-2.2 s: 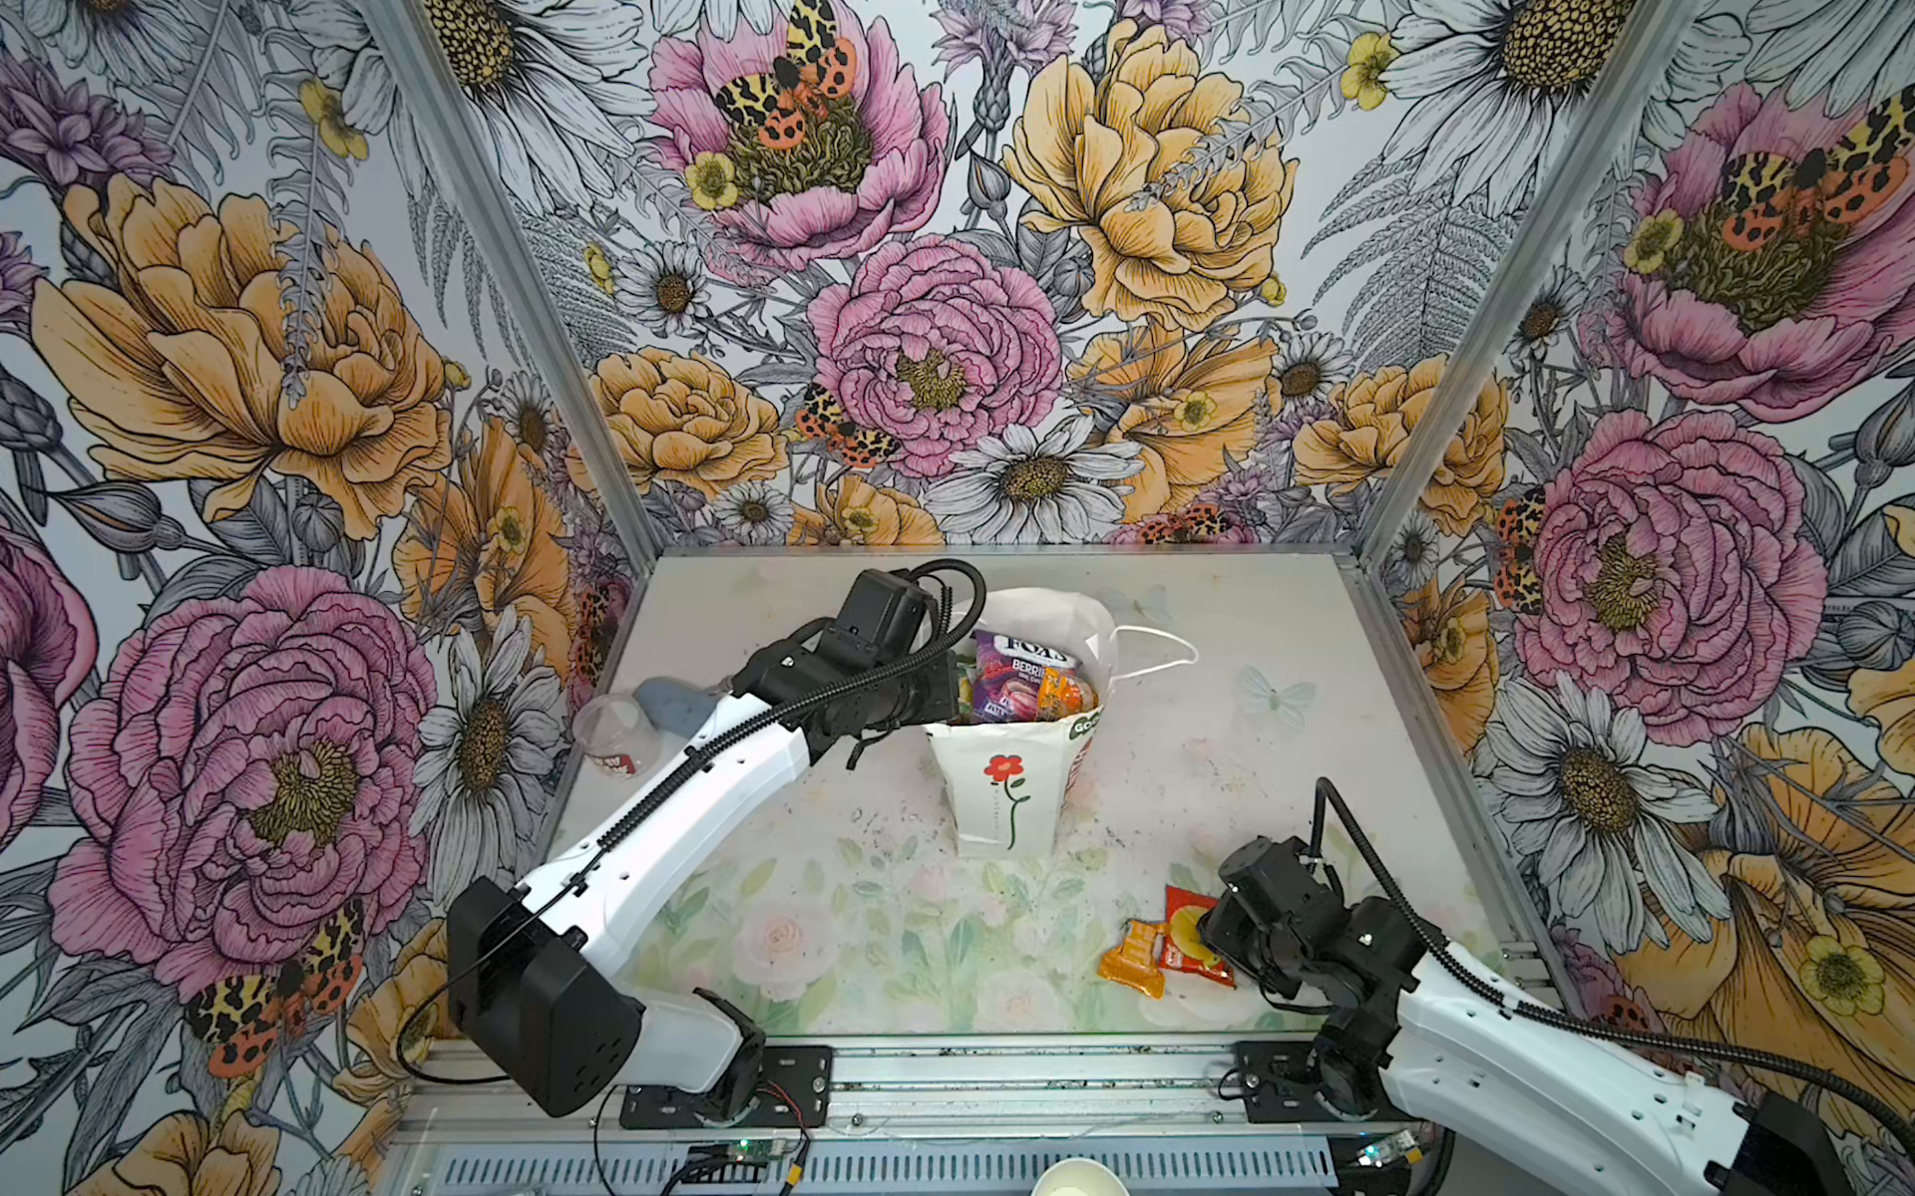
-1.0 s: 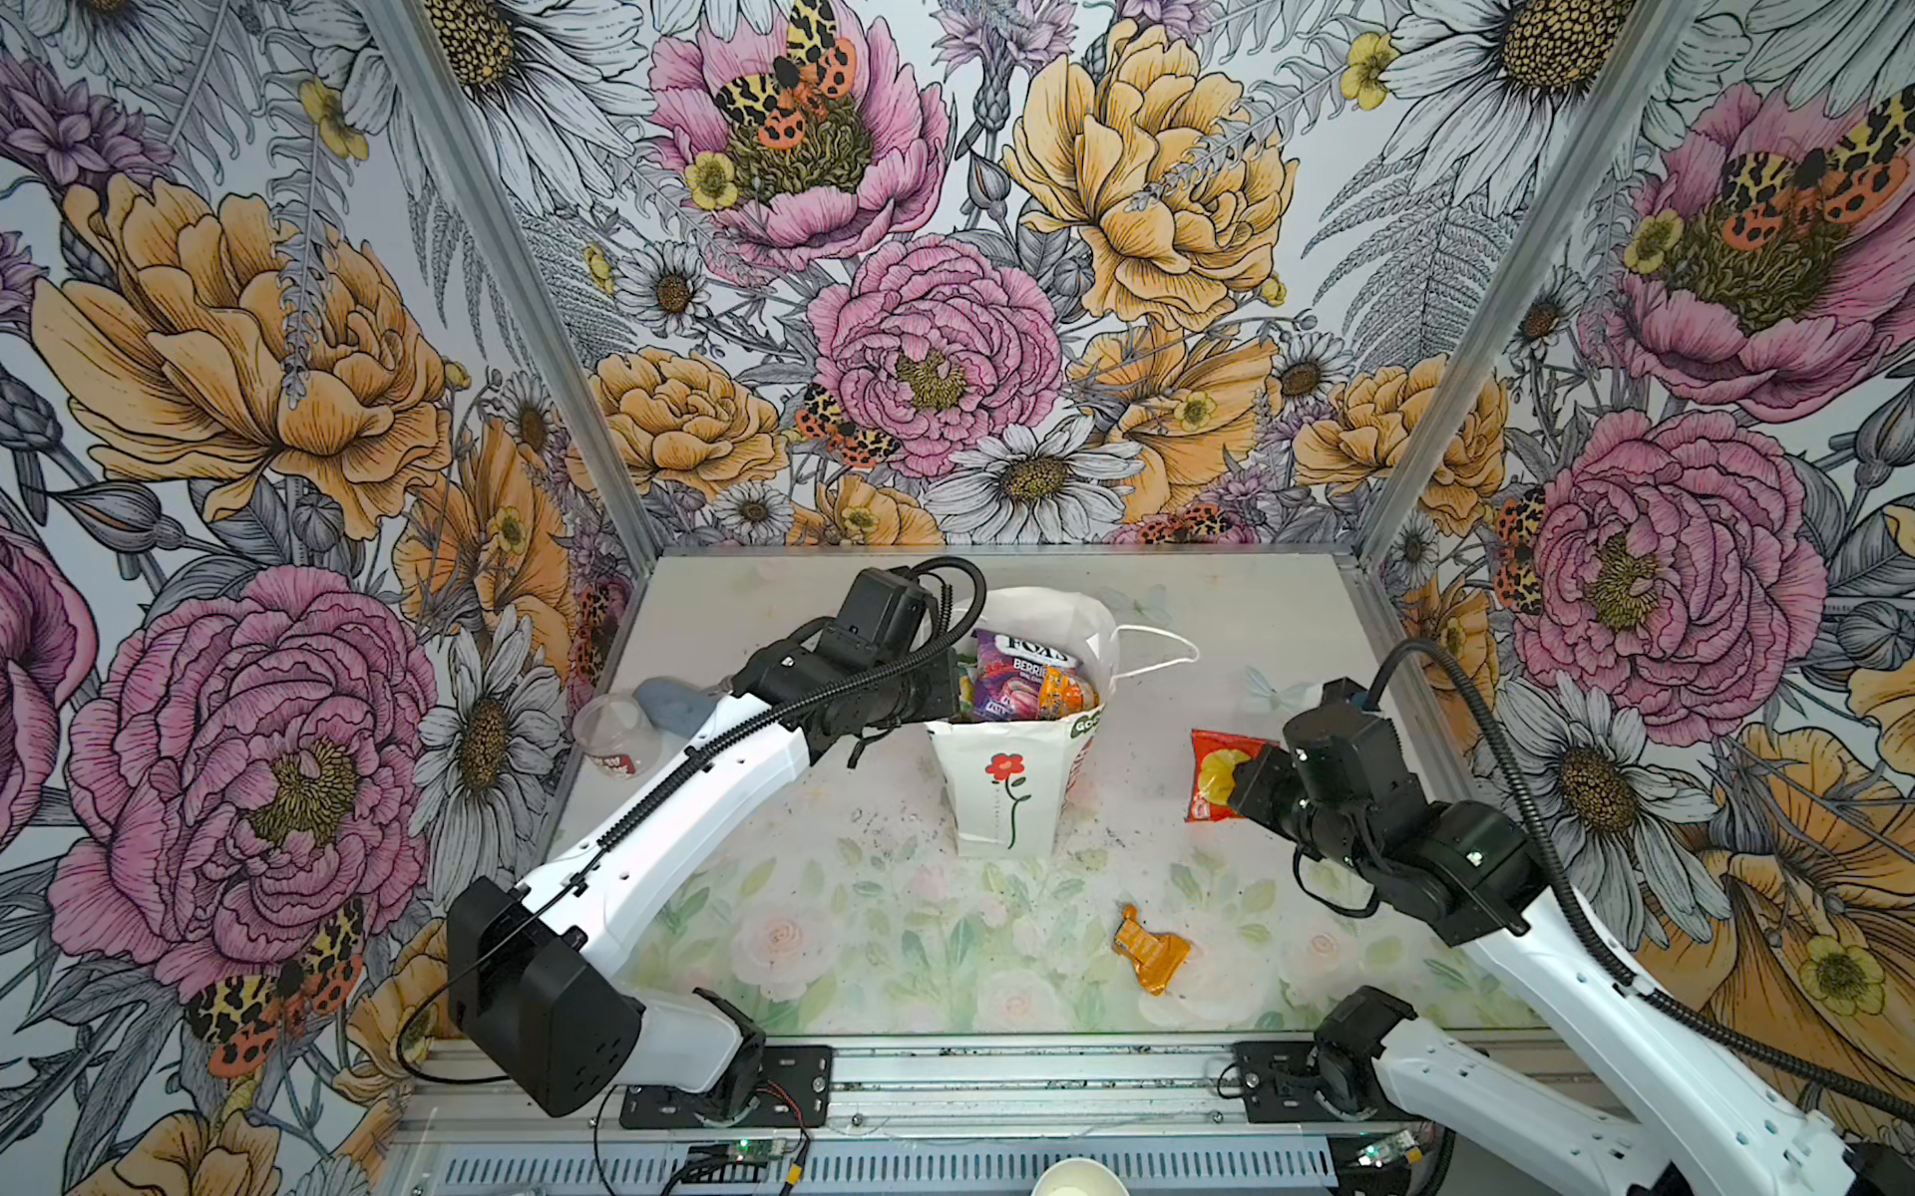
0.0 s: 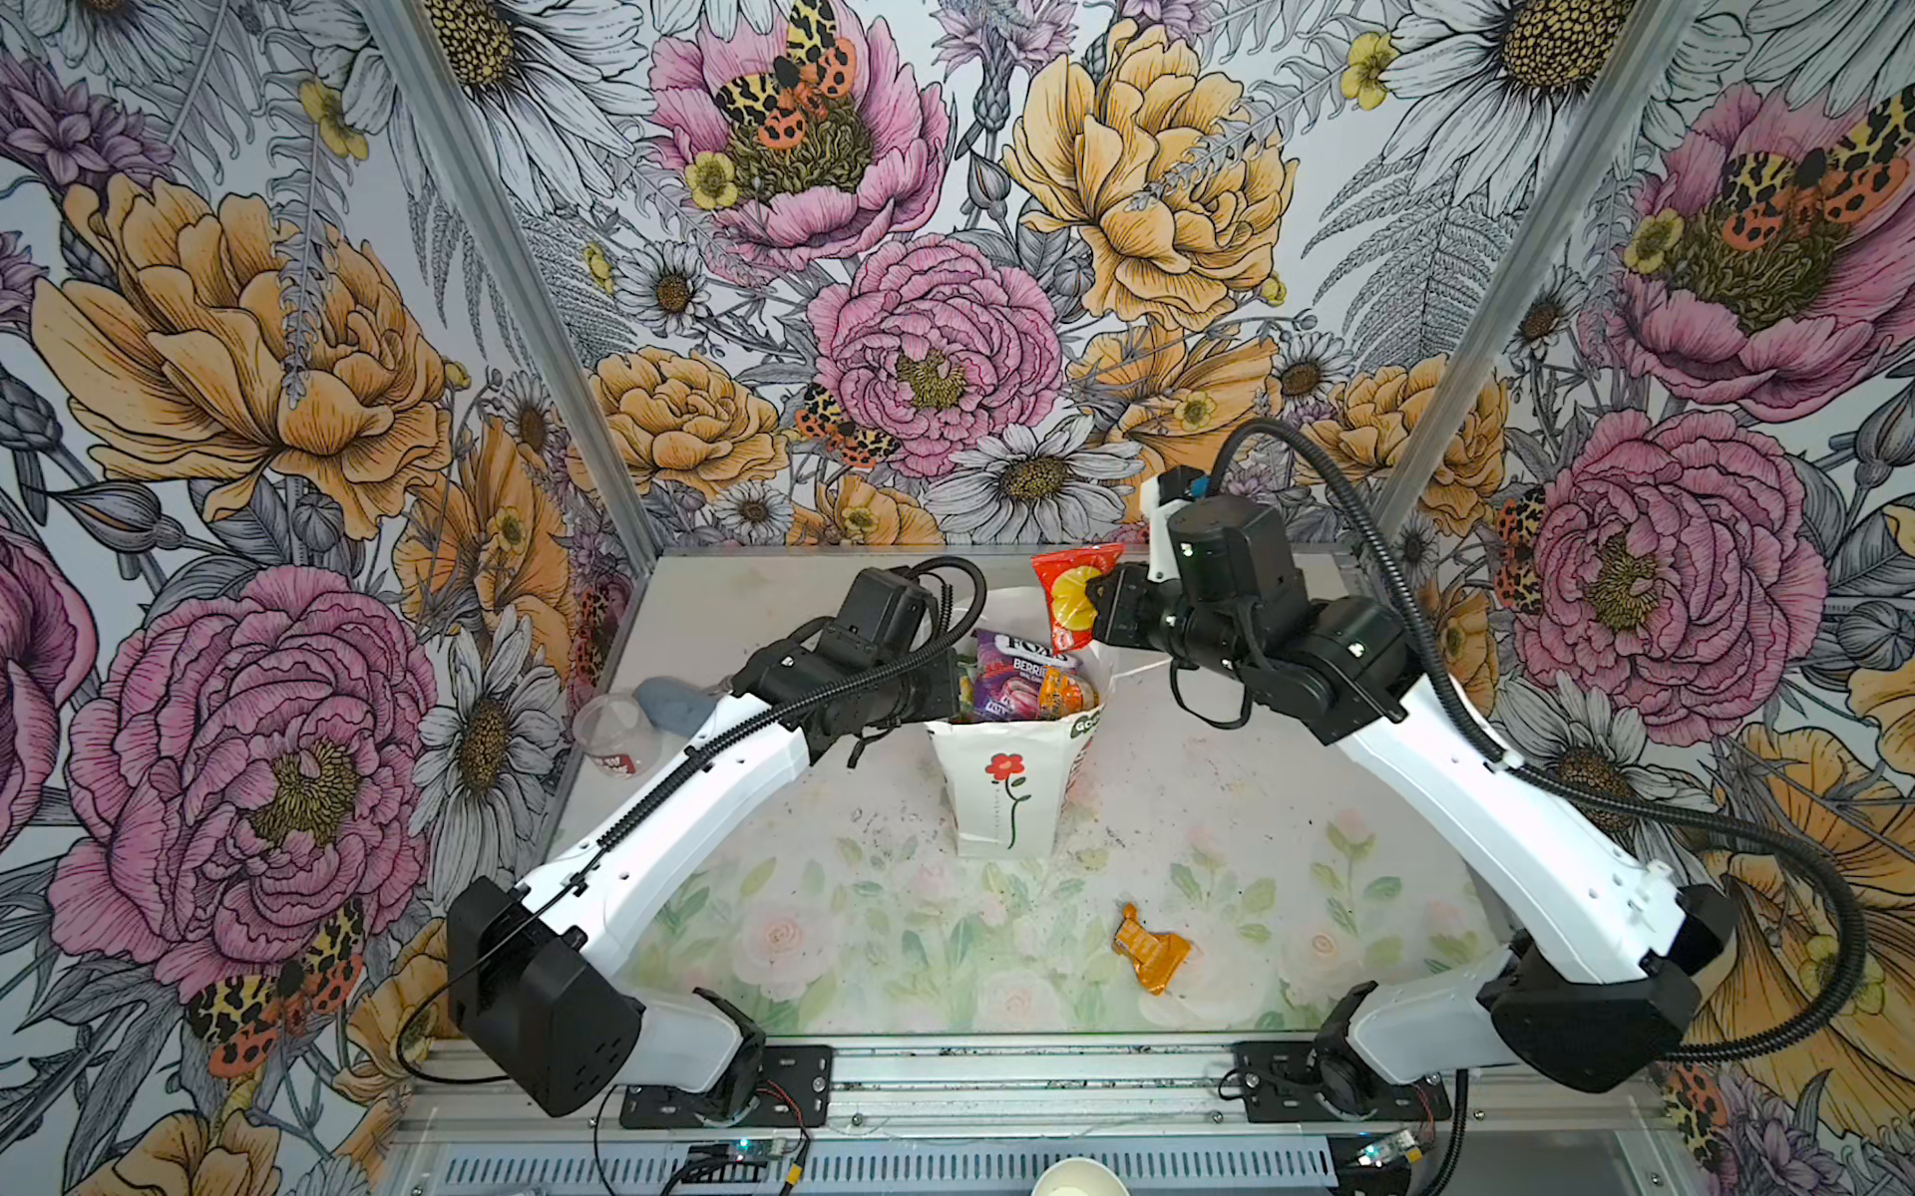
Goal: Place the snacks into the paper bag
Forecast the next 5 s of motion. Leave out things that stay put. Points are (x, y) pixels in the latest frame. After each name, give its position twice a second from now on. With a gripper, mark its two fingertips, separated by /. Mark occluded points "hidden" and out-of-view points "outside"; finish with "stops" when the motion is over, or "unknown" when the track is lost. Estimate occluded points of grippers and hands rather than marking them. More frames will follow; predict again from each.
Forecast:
red and yellow snack packet: (1077, 598) (1034, 628) (1011, 661) (1014, 684) stops
small orange snack packet: (1149, 951) (1149, 951) (1149, 951) (1149, 951) (1149, 951) (1149, 951) (1149, 951) (1145, 953) (1140, 957) (1134, 936) (1170, 831)
robot's right gripper: (1092, 586)/(1097, 587) (1012, 630)/(1017, 630) (1011, 641)/(1021, 641) (1019, 630)/(1048, 631) (1114, 631)/(1154, 630) (1166, 792)/(1217, 792) (1116, 919)/(1175, 907) (1096, 951)/(1155, 929) (1110, 948)/(1143, 935) (1119, 919)/(1145, 912) (1160, 813)/(1186, 813)

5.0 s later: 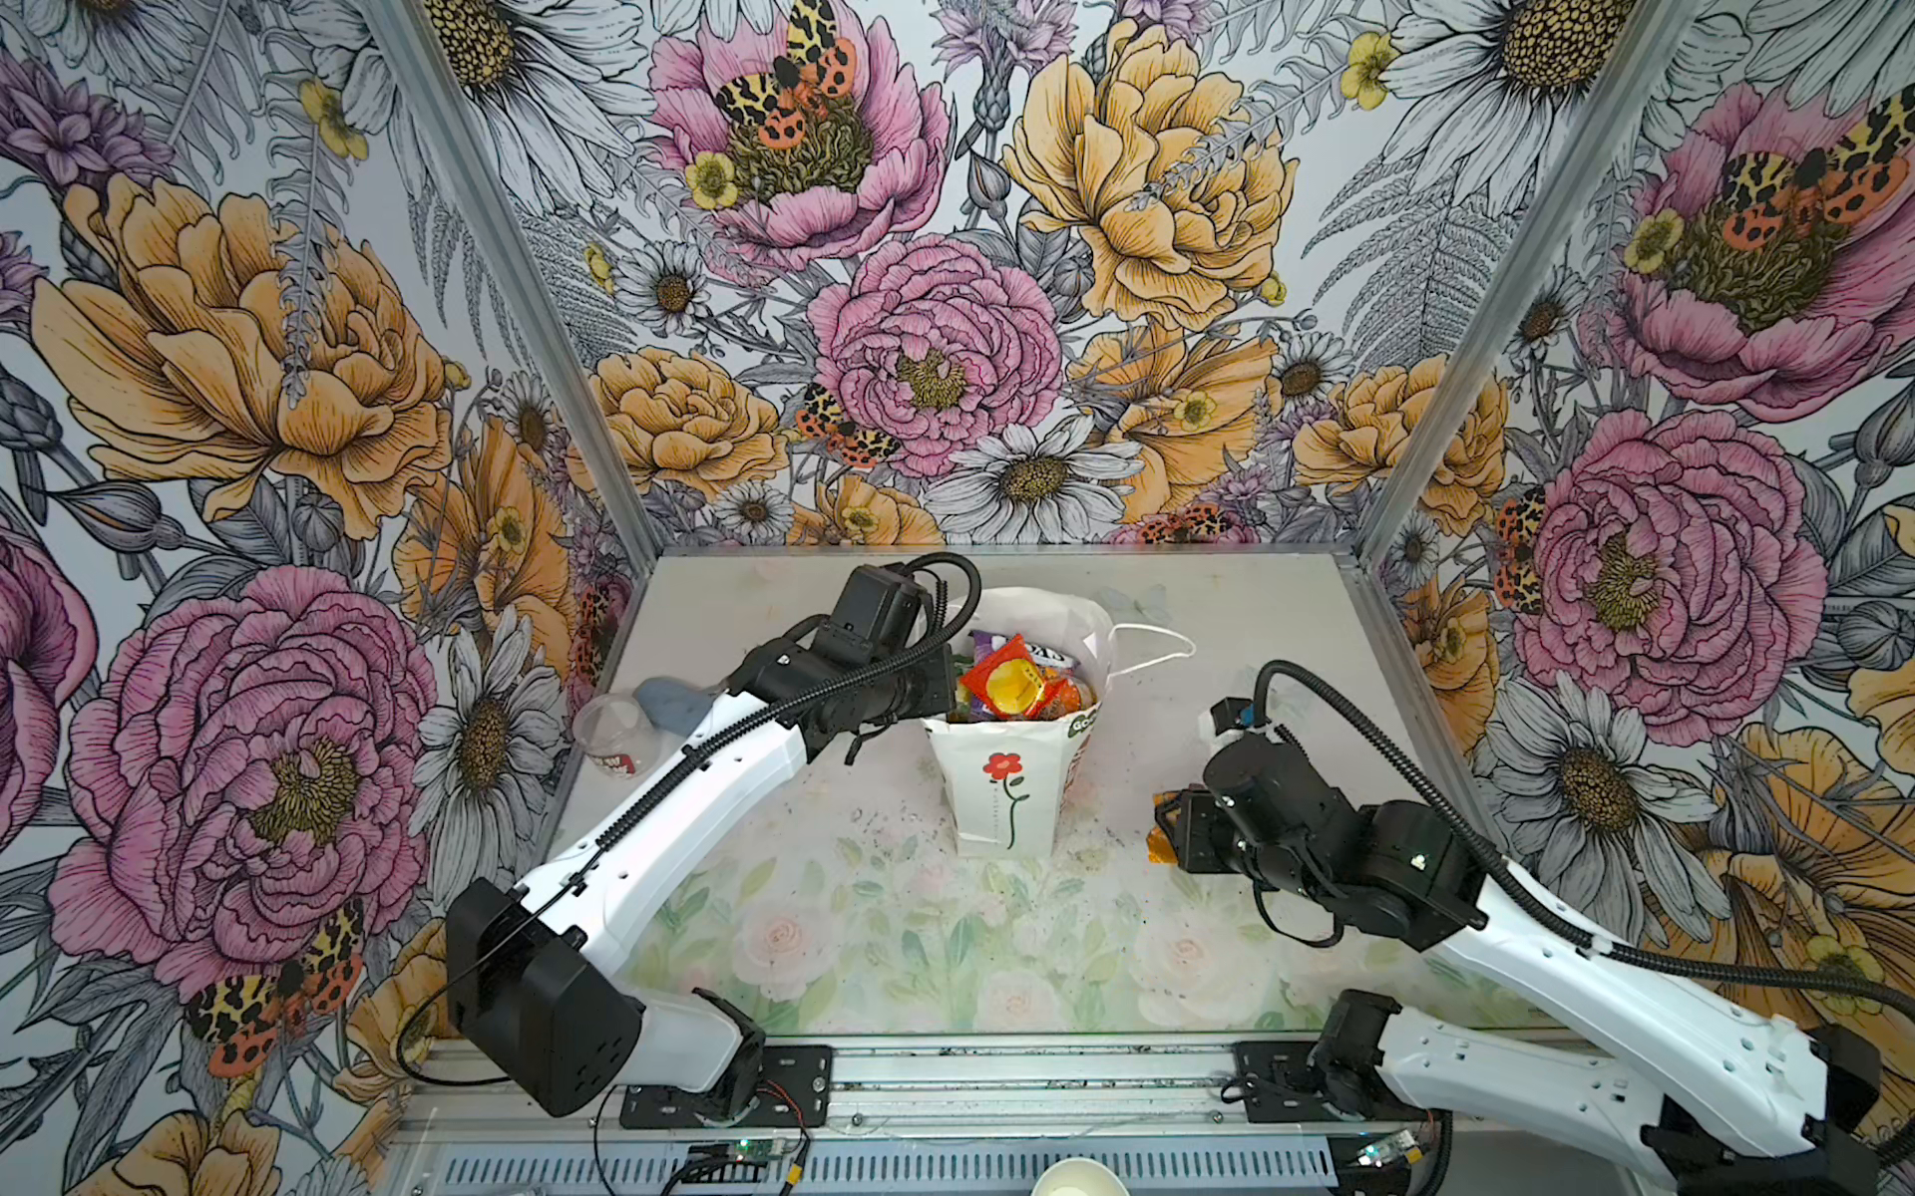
red and yellow snack packet: (1014, 682) (1011, 682) (1010, 682) (1006, 685) (1002, 687) (1002, 687) (1002, 686) (1002, 685) (1001, 687) (987, 670) (978, 660)
small orange snack packet: (1170, 831) (1136, 704) (1059, 661) hidden hidden hidden hidden (1050, 703) (1048, 704) (1035, 682) (1026, 669)
robot's left gripper: (942, 683)/(946, 683) (941, 683)/(946, 682) (941, 683)/(946, 682) (942, 682)/(946, 681) (941, 682)/(946, 681) (941, 682)/(949, 681) (918, 675)/(955, 669) (913, 667)/(959, 661) (925, 662)/(956, 658) (947, 626)/(948, 625) (947, 607)/(949, 607)
robot's right gripper: (1160, 813)/(1186, 813) (1132, 682)/(1160, 681) (1027, 648)/(1054, 646) (991, 670)/(1017, 666) (976, 671)/(1023, 664) (994, 657)/(1047, 650) (1123, 662)/(1179, 663) (1104, 666)/(1169, 676) (1069, 663)/(1094, 666) (1048, 622)/(1050, 622) (1053, 612)/(1054, 612)

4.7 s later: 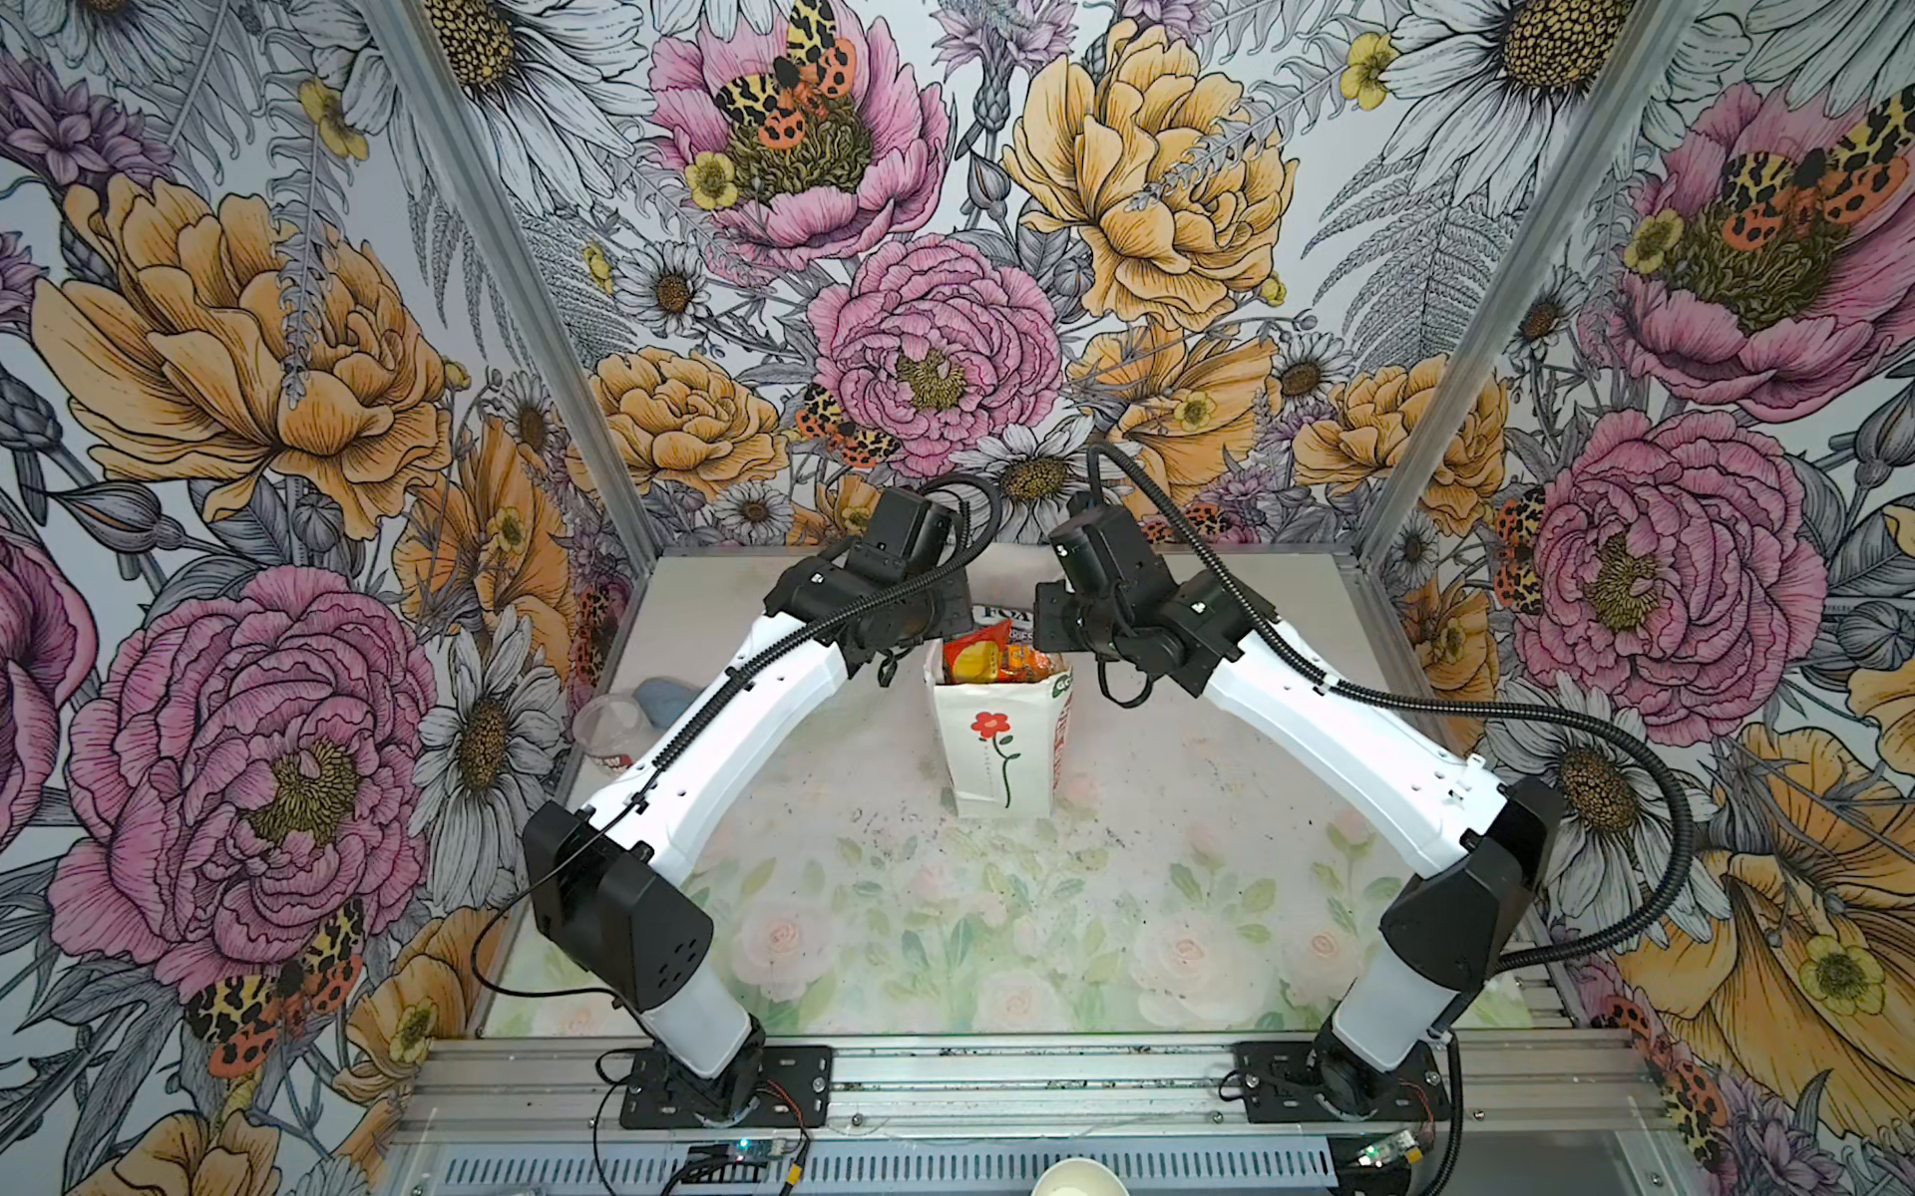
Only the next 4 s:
robot's left gripper: (947, 605)/(949, 605) (947, 604)/(958, 602) (903, 597)/(961, 581) (866, 621)/(948, 598) (759, 674)/(851, 648) (690, 755)/(770, 720) (676, 732)/(753, 700) (695, 718)/(770, 699) (700, 704)/(775, 688)
robot's right gripper: (1051, 607)/(1053, 607) (1049, 614)/(1051, 614) (1047, 596)/(1090, 597) (1074, 612)/(1140, 613) (1193, 679)/(1267, 675) (1252, 725)/(1345, 737) (1282, 732)/(1366, 747) (1270, 698)/(1353, 708) (1259, 702)/(1337, 713)

